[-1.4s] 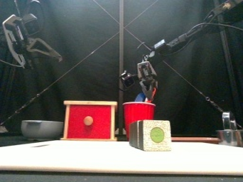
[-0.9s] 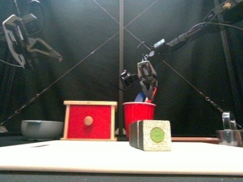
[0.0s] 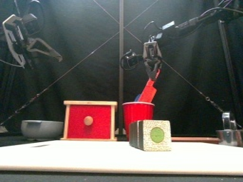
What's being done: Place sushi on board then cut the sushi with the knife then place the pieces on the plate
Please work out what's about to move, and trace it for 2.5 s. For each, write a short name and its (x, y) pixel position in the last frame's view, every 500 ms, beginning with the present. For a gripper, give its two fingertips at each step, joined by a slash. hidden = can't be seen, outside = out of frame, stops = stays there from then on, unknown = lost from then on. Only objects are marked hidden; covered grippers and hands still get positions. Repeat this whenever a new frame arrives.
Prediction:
red plastic knife: (147, 95) (151, 78) (154, 59) (150, 46) (147, 68) (137, 73)
robot's left gripper: (54, 55)/(54, 55) (54, 55)/(54, 55) (59, 44)/(59, 44) (60, 36)/(60, 36) (75, 45)/(69, 32) (87, 62)/(82, 48)
robot's right gripper: (152, 76)/(152, 77) (158, 60)/(158, 61) (164, 41)/(164, 43) (171, 33)/(170, 34) (171, 54)/(171, 55) (165, 58)/(164, 59)

